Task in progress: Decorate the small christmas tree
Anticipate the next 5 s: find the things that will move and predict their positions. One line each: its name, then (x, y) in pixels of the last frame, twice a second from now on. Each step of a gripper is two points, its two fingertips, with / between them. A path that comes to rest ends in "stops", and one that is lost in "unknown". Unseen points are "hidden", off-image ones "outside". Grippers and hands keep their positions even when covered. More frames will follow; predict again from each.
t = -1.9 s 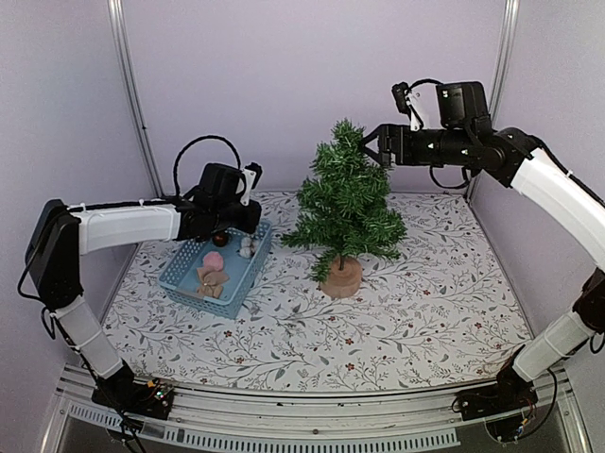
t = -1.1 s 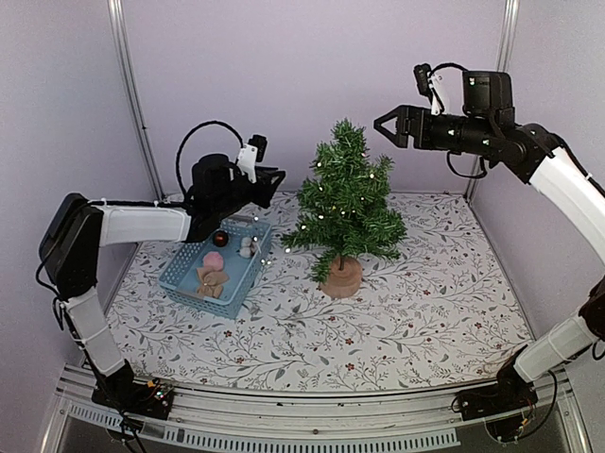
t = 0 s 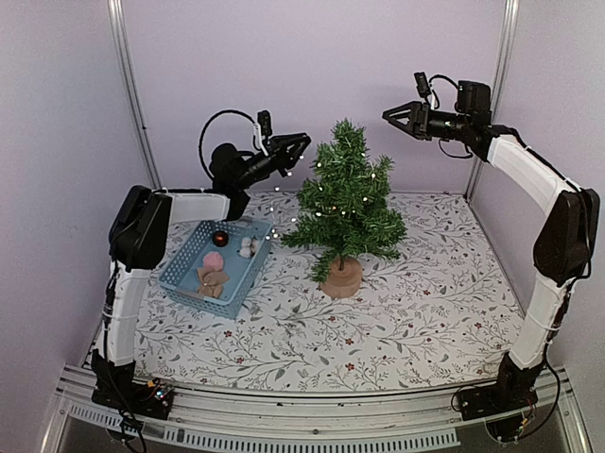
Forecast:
string of fairy lights: (316, 196) (318, 191) (319, 191) (319, 191) (317, 192) (317, 200) (317, 208) (319, 211) stops
robot's left gripper: (304, 136)/(306, 138) (315, 114)/(317, 117) (325, 121)/(327, 124) (324, 119)/(326, 121) (303, 117)/(305, 119) (277, 124)/(282, 125) (287, 199)/(293, 199) (293, 233)/(298, 232) (294, 243)/(299, 243) (292, 251)/(298, 251) (288, 249)/(299, 249)
robot's right gripper: (385, 115)/(390, 120) (370, 116)/(372, 120) (349, 124)/(350, 127) (342, 126)/(342, 128) (361, 119)/(362, 122) (374, 111)/(375, 114) (378, 113)/(380, 116) stops

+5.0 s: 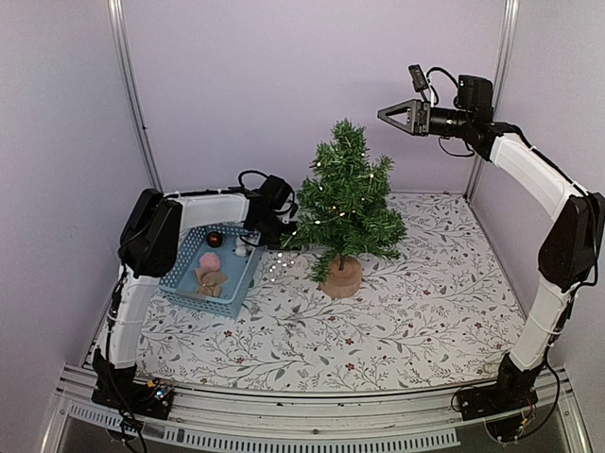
robot's left gripper: (289, 248)/(299, 248) (289, 249)/(293, 249) (287, 248)/(292, 249) (287, 244)/(293, 245) (289, 253)/(293, 254) (289, 255)/(292, 256) (285, 249)/(290, 250) (286, 243)/(293, 244) (292, 256)/(299, 258) (288, 264)/(294, 265) (287, 262)/(287, 262)

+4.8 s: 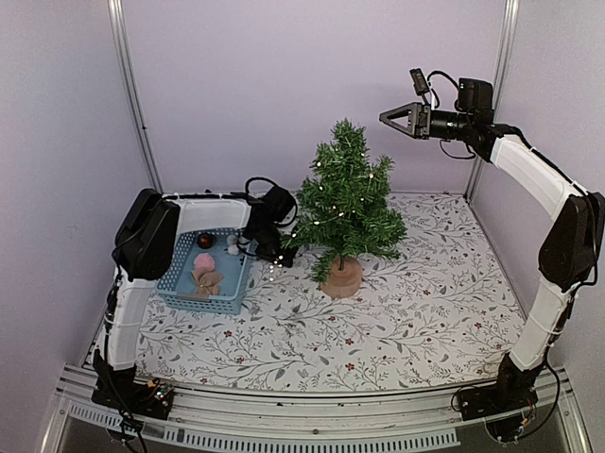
string of fairy lights: (320, 216) (319, 213) (319, 203) (319, 190) (324, 181) (328, 181) (329, 183) stops
robot's left gripper: (289, 265)/(289, 265) (281, 246)/(281, 246) (278, 204)/(278, 204) (293, 117)/(293, 117) (323, 106)/(323, 106) (337, 107)/(337, 107) (345, 113)/(345, 113) (348, 114)/(348, 114) (348, 116)/(348, 116) (348, 116)/(348, 116) (339, 109)/(349, 121)
robot's right gripper: (382, 118)/(385, 120) (382, 118)/(385, 120) (384, 116)/(388, 118) (388, 106)/(392, 110) (382, 107)/(384, 118) (370, 113)/(367, 130) (367, 107)/(360, 124) (359, 108)/(353, 121) (360, 108)/(355, 117) (358, 111)/(356, 115) (364, 112)/(362, 115)

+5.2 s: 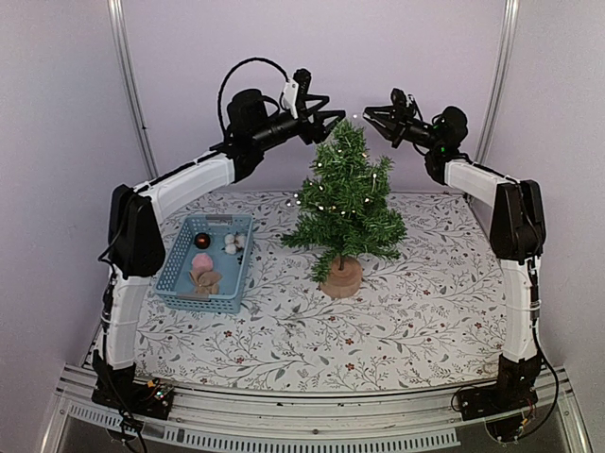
robot's left gripper: (325, 100)/(341, 114) (286, 102)/(303, 111) (280, 116)/(297, 125) (279, 117)/(296, 127) (282, 119)/(299, 129) (286, 123)/(303, 133) (286, 124)/(303, 135) (288, 125)/(305, 135) (289, 126)/(306, 136) (289, 127)/(306, 137) (269, 138)/(294, 147)
robot's right gripper: (368, 111)/(366, 115) (367, 139)/(366, 142) (394, 139)/(394, 142) (402, 161)/(402, 164) (408, 183)/(409, 186) (409, 173)/(411, 176) (404, 191)/(406, 193) (395, 211)/(397, 213) (386, 216)/(389, 219) (384, 216)/(389, 222) (392, 199)/(398, 205)

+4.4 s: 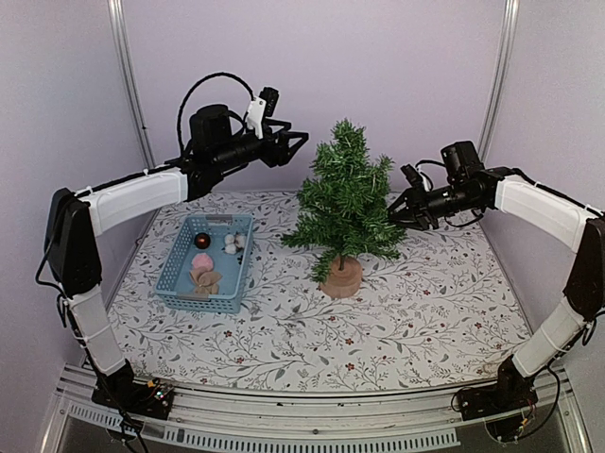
dark red bauble: (202, 241) (202, 241) (202, 241) (202, 241) (202, 241) (203, 240) (205, 238) (205, 242) (210, 242) (219, 238) (228, 261)
robot's left gripper: (289, 127)/(306, 137) (279, 140)/(299, 149) (233, 138)/(261, 138) (185, 205)/(216, 197) (175, 243)/(196, 240) (195, 222)/(210, 226) (199, 222)/(213, 229) (201, 237)/(217, 247) (208, 240)/(221, 246) (215, 242)/(230, 238) (218, 261)/(235, 255)
robot's right gripper: (384, 216)/(389, 222) (389, 204)/(394, 210) (409, 180)/(416, 187) (423, 177)/(433, 187) (435, 156)/(453, 169) (438, 155)/(459, 166) (436, 156)/(454, 167) (433, 156)/(450, 167) (433, 156)/(449, 167) stops

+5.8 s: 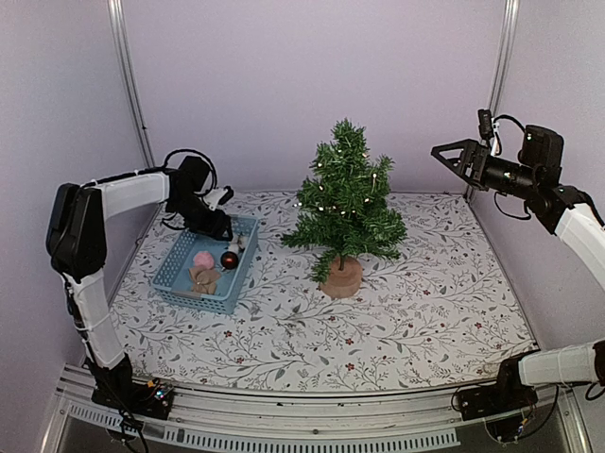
dark red bauble: (229, 260) (227, 260) (225, 262) (224, 262) (217, 242) (217, 215) (246, 191) (304, 214) (313, 221) stops
robot's left gripper: (215, 235)/(231, 239) (225, 253)/(240, 260) (218, 259)/(233, 266) (214, 261)/(230, 267) (210, 255)/(223, 259) (207, 213)/(220, 216) (247, 181)/(258, 188) (310, 212)/(318, 223) (318, 219)/(325, 230) stops
robot's right gripper: (434, 151)/(448, 163) (433, 152)/(447, 164) (432, 153)/(446, 165) (432, 153)/(446, 165) (432, 153)/(446, 165) (431, 150)/(442, 160) (415, 160)/(421, 159) (382, 191)/(384, 182) (341, 225)/(343, 212) (333, 234)/(334, 221) (334, 237)/(334, 228)

